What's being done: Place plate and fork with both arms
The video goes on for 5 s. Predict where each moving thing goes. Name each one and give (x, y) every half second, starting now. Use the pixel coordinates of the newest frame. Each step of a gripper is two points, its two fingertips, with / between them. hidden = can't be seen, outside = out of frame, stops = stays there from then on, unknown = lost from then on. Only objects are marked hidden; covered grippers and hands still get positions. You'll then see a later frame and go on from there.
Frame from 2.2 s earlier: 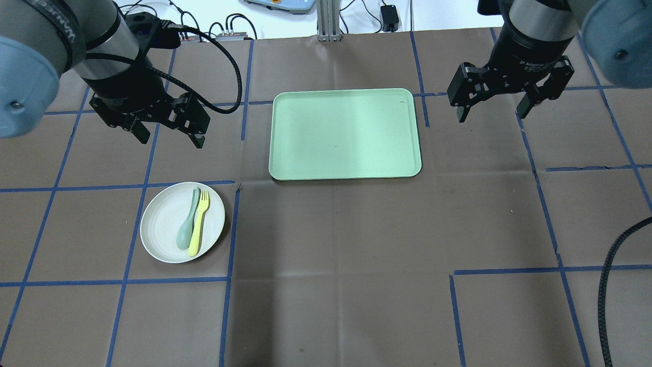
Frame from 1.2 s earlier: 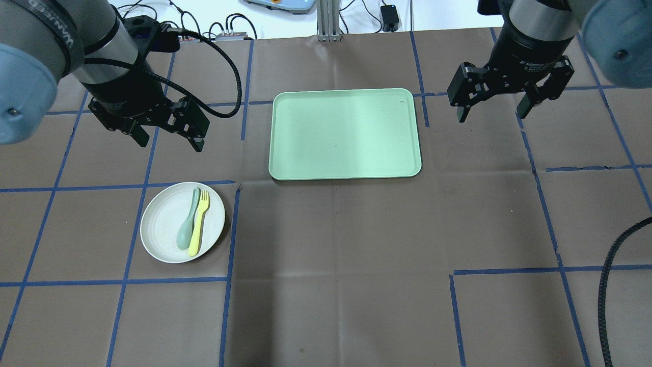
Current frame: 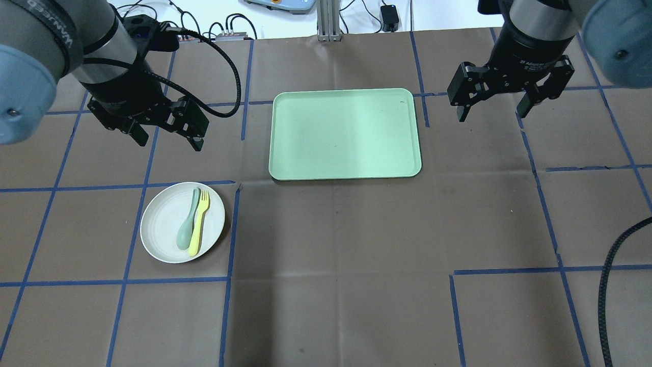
robot's left gripper: (148, 142)/(198, 146) (147, 141)/(198, 145) (143, 145)/(193, 149) (130, 152)/(179, 154) (109, 180)/(152, 179) (109, 193)/(144, 195) (119, 209)/(150, 211) (127, 216)/(154, 218) (134, 217)/(160, 217) (138, 218)/(160, 217) (146, 219)/(151, 218)

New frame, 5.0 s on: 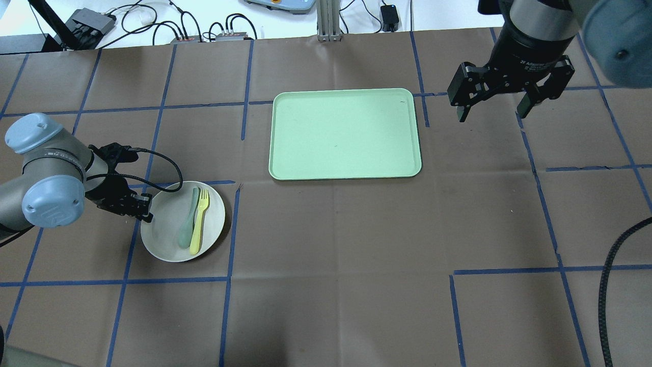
white round plate: (182, 221) (183, 217) (195, 203) (208, 185) (245, 158) (286, 138) (313, 125) (327, 119) (335, 118) stops
yellow plastic fork: (199, 221) (200, 217) (212, 203) (225, 184) (260, 157) (300, 137) (326, 125) (339, 119) (346, 118) stops
pale green spoon: (188, 219) (189, 215) (201, 202) (214, 184) (249, 157) (289, 138) (316, 126) (329, 120) (337, 119) stops
robot's left gripper: (147, 219)/(152, 219) (147, 215)/(149, 215) (157, 203)/(158, 202) (171, 189)/(172, 188) (203, 164)/(205, 163) (250, 139)/(251, 139) (276, 127)/(277, 127) (292, 123)/(293, 122) (296, 121)/(298, 120) (294, 123)/(302, 120) (264, 119)/(294, 111)

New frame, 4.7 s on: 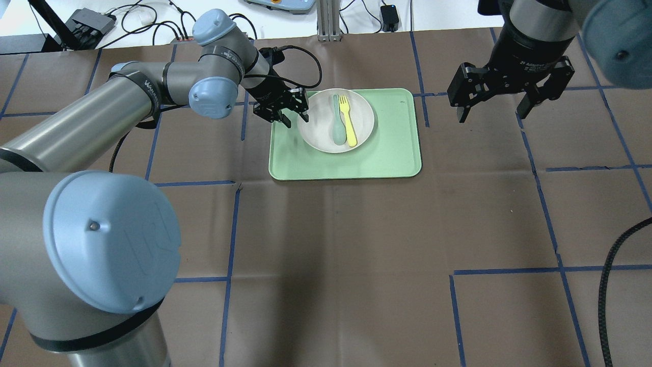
robot's left gripper: (289, 123)/(304, 117) (244, 116)/(280, 109) (188, 126)/(235, 125) (147, 161)/(199, 161) (145, 164)/(196, 163) (158, 155)/(209, 158) stops
robot's right gripper: (462, 118)/(517, 115) (461, 117)/(515, 114) (452, 111)/(504, 109) (430, 97)/(478, 96) (384, 85)/(429, 85) (348, 83)/(387, 83) (343, 96)/(373, 96) (345, 110)/(366, 109) (340, 118)/(358, 117) (342, 117)/(358, 117) (345, 120)/(360, 120)

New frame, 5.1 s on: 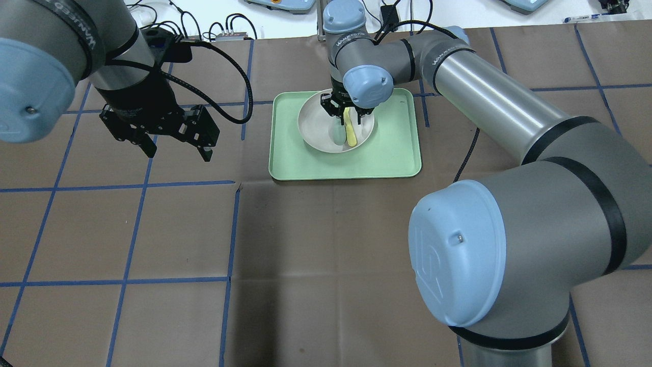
yellow plastic fork: (347, 120) (347, 120) (347, 120) (349, 120) (349, 119) (349, 113) (367, 109) (390, 113) (395, 117) (393, 121) (393, 122)
robot's right gripper: (345, 121)/(360, 120) (345, 124)/(360, 124) (345, 125)/(360, 125) (347, 125)/(358, 125) (348, 124)/(355, 124) (347, 118)/(353, 118) (366, 114)/(372, 114) (388, 118)/(395, 118) (393, 122)/(400, 122) (392, 125)/(398, 125) (388, 123)/(408, 123)

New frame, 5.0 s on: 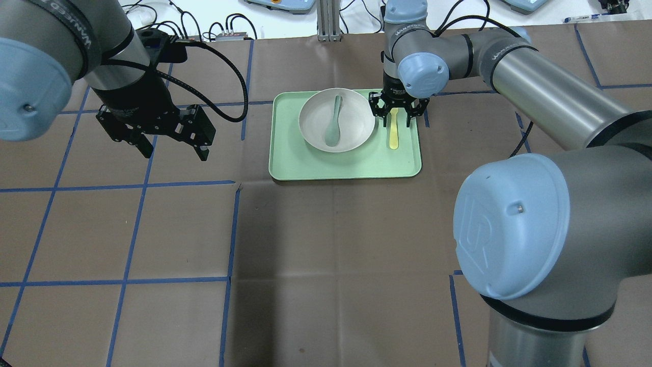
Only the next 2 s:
robot's right gripper: (389, 124)/(406, 124) (389, 111)/(425, 110) (424, 113)/(466, 111) (450, 127)/(501, 125) (463, 122)/(517, 121)

